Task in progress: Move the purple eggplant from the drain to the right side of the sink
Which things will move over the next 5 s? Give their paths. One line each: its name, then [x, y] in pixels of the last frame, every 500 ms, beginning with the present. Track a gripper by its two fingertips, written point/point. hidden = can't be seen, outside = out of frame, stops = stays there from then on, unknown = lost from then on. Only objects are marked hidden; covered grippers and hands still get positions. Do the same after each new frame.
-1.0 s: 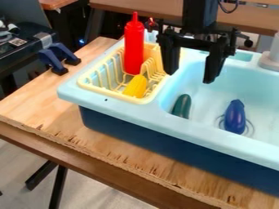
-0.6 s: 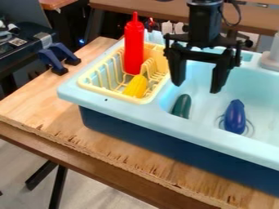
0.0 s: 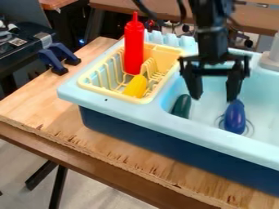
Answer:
purple eggplant: [235, 117] [235, 117] [232, 116] [229, 116] [238, 113] [264, 119] [277, 130] [275, 131] [276, 133] stops
black robot gripper: [197, 99]/[231, 102] [207, 113]/[239, 118] [213, 120]/[246, 124] [215, 120]/[242, 122] [226, 116]/[251, 120] [256, 118]/[269, 122] [268, 128]/[277, 134] [263, 132]/[277, 138] [262, 131]/[277, 140] [261, 117]/[277, 126] [242, 93]/[277, 103]

